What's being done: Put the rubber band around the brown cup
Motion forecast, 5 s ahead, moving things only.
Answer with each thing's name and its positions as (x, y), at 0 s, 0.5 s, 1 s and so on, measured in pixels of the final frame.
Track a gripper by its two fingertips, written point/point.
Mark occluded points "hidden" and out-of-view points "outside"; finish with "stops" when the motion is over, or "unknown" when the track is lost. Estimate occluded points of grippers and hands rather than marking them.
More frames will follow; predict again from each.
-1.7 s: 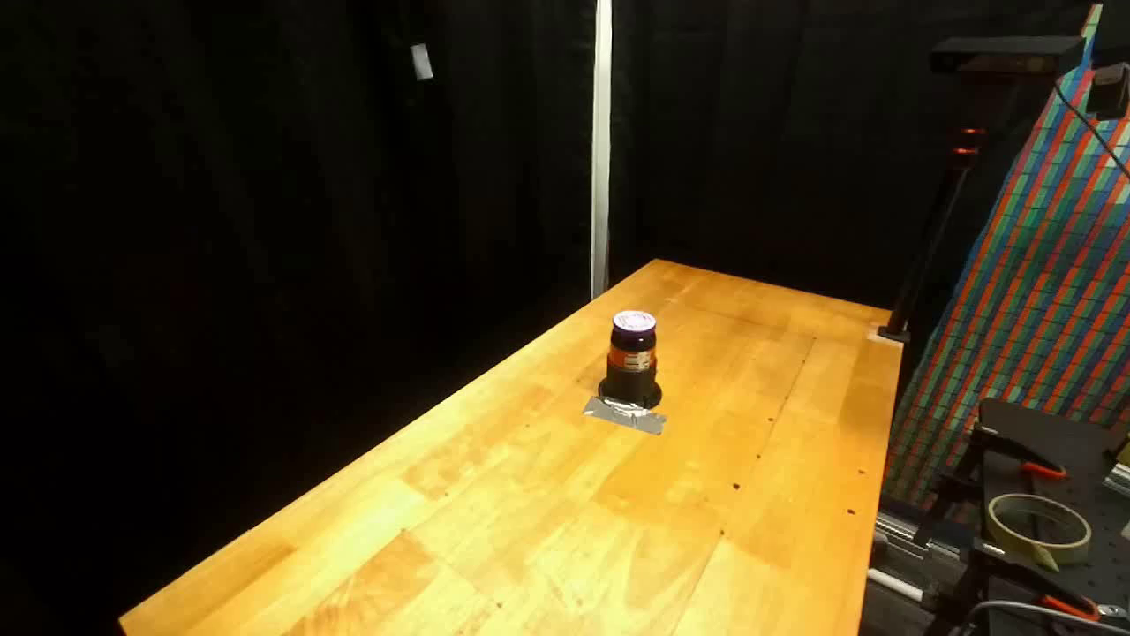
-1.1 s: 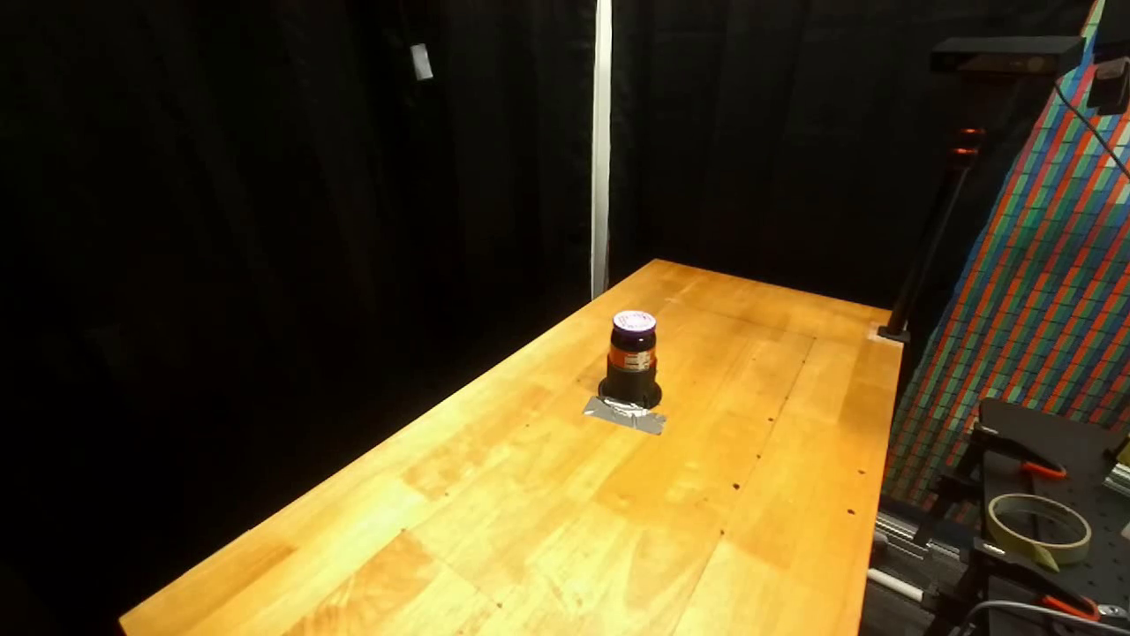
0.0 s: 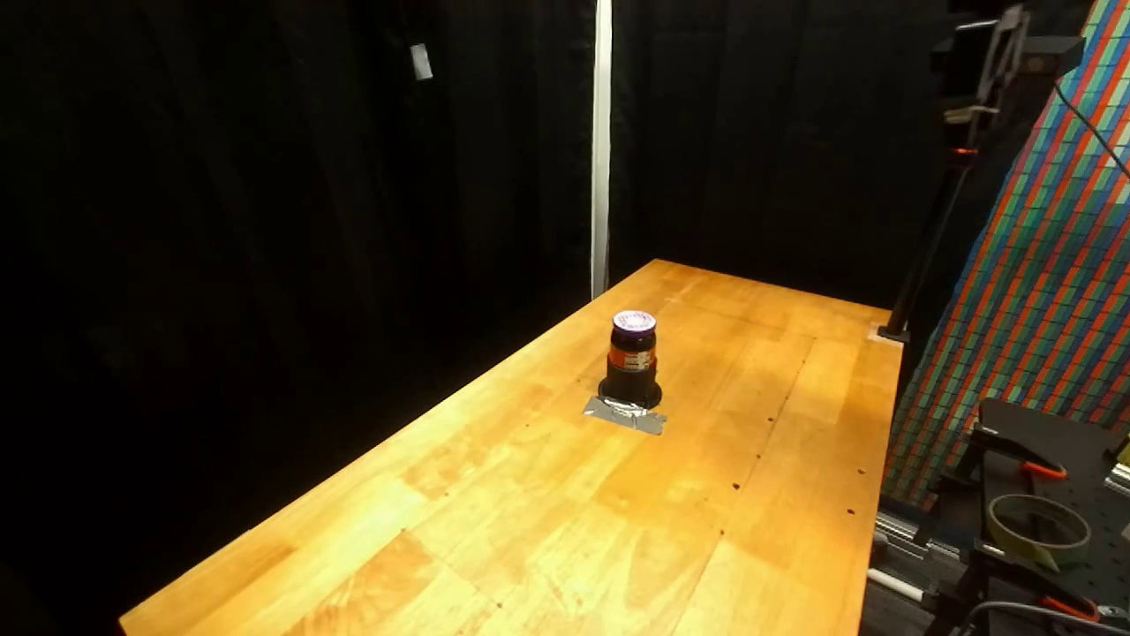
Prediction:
thin rubber band: (968, 115) (761, 169) (707, 210) (665, 249) (633, 284) (629, 305) (627, 313) (627, 320) (627, 321) (631, 323) (643, 329)
gripper: (979, 128)/(957, 145) (773, 181)/(737, 196) (690, 229)/(654, 246) (661, 258)/(625, 277) (654, 287)/(619, 308) (647, 310)/(612, 328) (647, 318)/(612, 336) (643, 323)/(609, 342) (636, 321)/(602, 340) (646, 325)/(613, 345) (678, 330)/(649, 354)

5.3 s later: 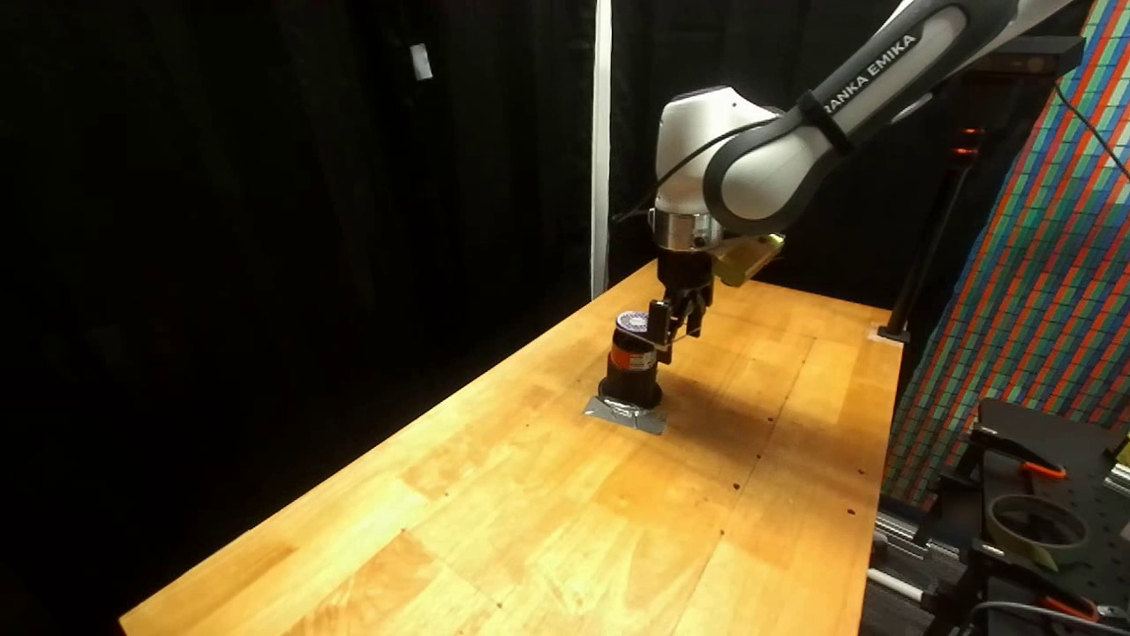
gripper: (692, 335)/(665, 360) (682, 338)/(656, 362) (681, 349)/(658, 377) (675, 350)/(654, 381) (671, 353)/(651, 385) (671, 356)/(657, 375) (680, 357)/(678, 359) (678, 347)/(676, 349) (683, 349)/(683, 351) (676, 332)/(676, 333) (675, 340)/(674, 342)

